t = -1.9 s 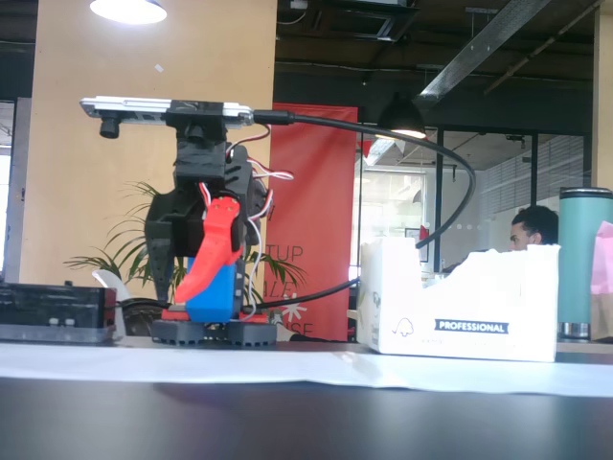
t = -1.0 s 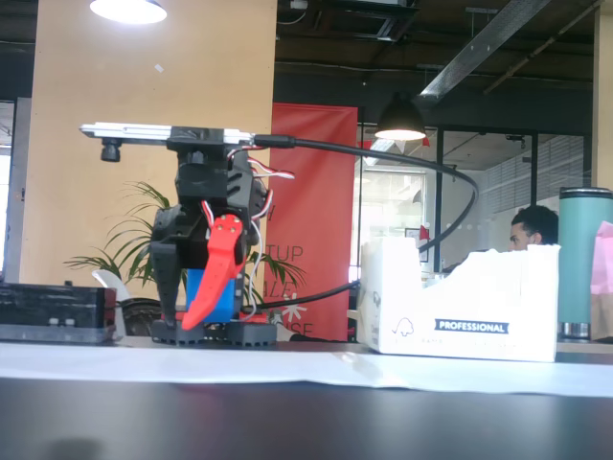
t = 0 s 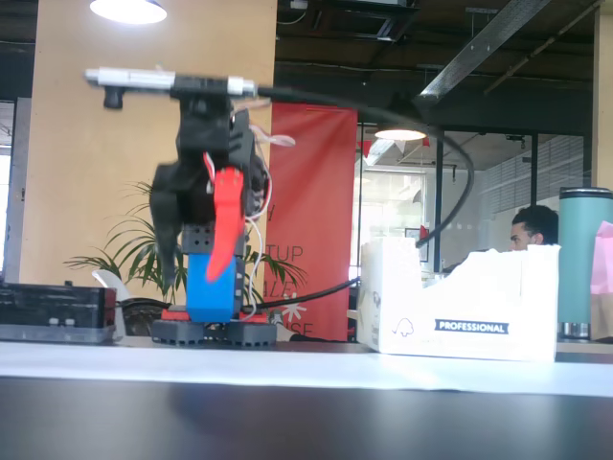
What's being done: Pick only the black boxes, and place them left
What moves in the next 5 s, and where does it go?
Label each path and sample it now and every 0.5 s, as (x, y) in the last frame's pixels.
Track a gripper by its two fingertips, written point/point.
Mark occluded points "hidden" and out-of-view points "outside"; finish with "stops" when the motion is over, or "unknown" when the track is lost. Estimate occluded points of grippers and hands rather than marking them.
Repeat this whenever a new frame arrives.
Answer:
black and white box: hidden hidden hidden hidden (2, 308) (18, 308) (44, 309) (73, 310) (130, 308) (331, 219) (428, 119)
orange cube: hidden hidden hidden hidden hidden hidden hidden hidden hidden (0, 337) (20, 338)
gripper: (179, 282)/(210, 283) (178, 145)/(274, 148) (125, 38)/(233, 59) (22, 70)/(131, 104) outside/(141, 194) outside/(129, 246) outside/(121, 298) (36, 347)/(152, 352) (127, 377)/(184, 380) (331, 289)/(389, 283) (471, 141)/(515, 116)

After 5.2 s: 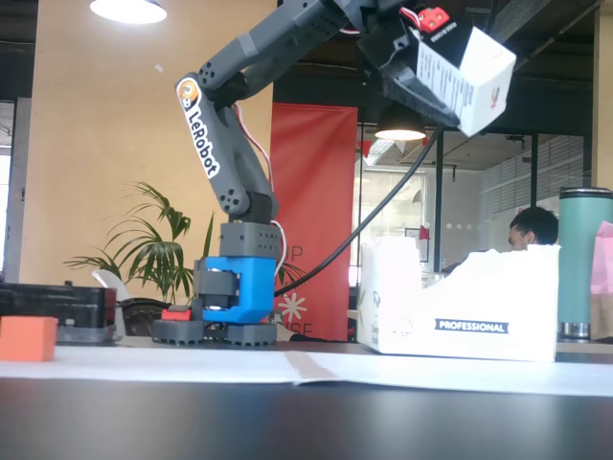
black and white box: (466, 79) (446, 142) (457, 220) (489, 303) (481, 311) stops
black and white box: hidden hidden hidden hidden hidden hidden (0, 307) (2, 308) (8, 309) (22, 309) (42, 308)
orange cube: (28, 338) (55, 339) (75, 340) (95, 341) (109, 342) (127, 342) (149, 343) (167, 343) (189, 344) (206, 345) (220, 345)
gripper: (472, 141)/(509, 118) (434, 197)/(471, 184) (441, 239)/(483, 236) (477, 188)/(543, 169) (479, 99)/(522, 86) (343, 20)/(434, 38) (140, 25)/(272, 82) (24, 56)/(155, 146) outside/(118, 250) outside/(101, 321) outside/(94, 391)

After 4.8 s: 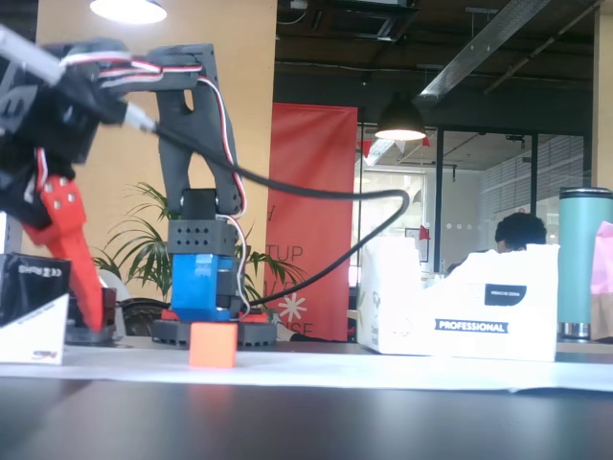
black and white box: (30, 310) (60, 305) (127, 186) (265, 122) (371, 128) (438, 171) (460, 236) (469, 249) (473, 248) stops
orange cube: (214, 345) (229, 346) (245, 346) (262, 347) (281, 347) (300, 348) (316, 348) (328, 349) (335, 349) (347, 349) (360, 350)
red cube: hidden hidden (65, 332) (77, 332) (95, 333) (111, 333) (125, 334) (136, 334) (142, 334) (153, 335) (165, 335)
gripper: outside/(104, 369) (21, 375)/(76, 381) (113, 229)/(158, 233) (254, 161)/(297, 163) (400, 164)/(436, 154) (435, 213)/(469, 207) (453, 272)/(486, 274) (469, 283)/(543, 280) (469, 174)/(528, 149) (361, 53)/(445, 39) (161, 100)/(292, 124)

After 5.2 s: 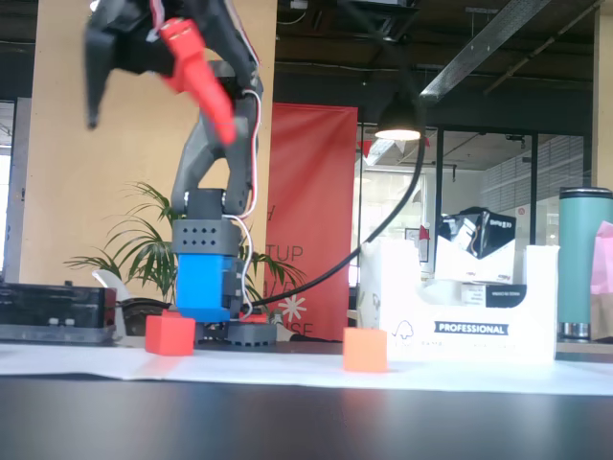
black and white box: hidden (0, 304) (2, 304) (8, 300) (188, 185) (355, 129) (430, 143) (447, 188) (450, 229) (454, 260) (457, 279)
orange cube: (365, 350) (375, 351) (385, 351) (403, 352) (413, 352) (419, 353) (428, 353) (428, 354) (437, 354) (454, 354) (471, 355)
red cube: (170, 335) (180, 335) (189, 336) (205, 336) (212, 337) (218, 337) (226, 337) (227, 337) (234, 338) (249, 338) (264, 339)
gripper: (101, 141)/(233, 173) outside/(114, 218) outside/(58, 320) outside (156, 234)/(201, 238) (355, 180)/(394, 172) (434, 190)/(466, 178) (433, 219)/(463, 211) (435, 260)/(463, 260) (424, 256)/(495, 259) (443, 200)/(504, 186)

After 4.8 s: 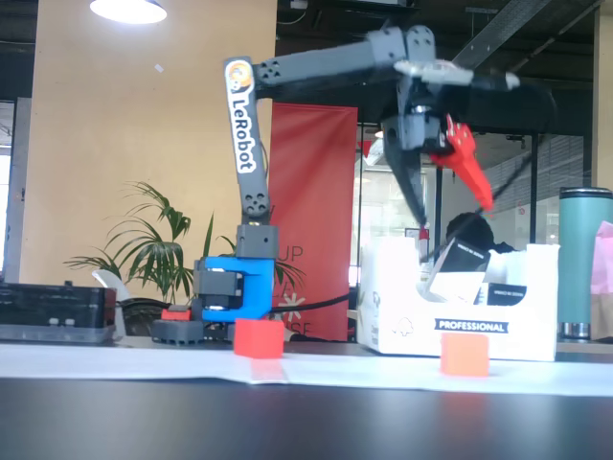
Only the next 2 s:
orange cube: (465, 355) (480, 355) stops
red cube: (259, 338) (272, 339) stops
gripper: (429, 231)/(497, 225) (455, 126)/(514, 109) (368, 28)/(413, 21) outside outside

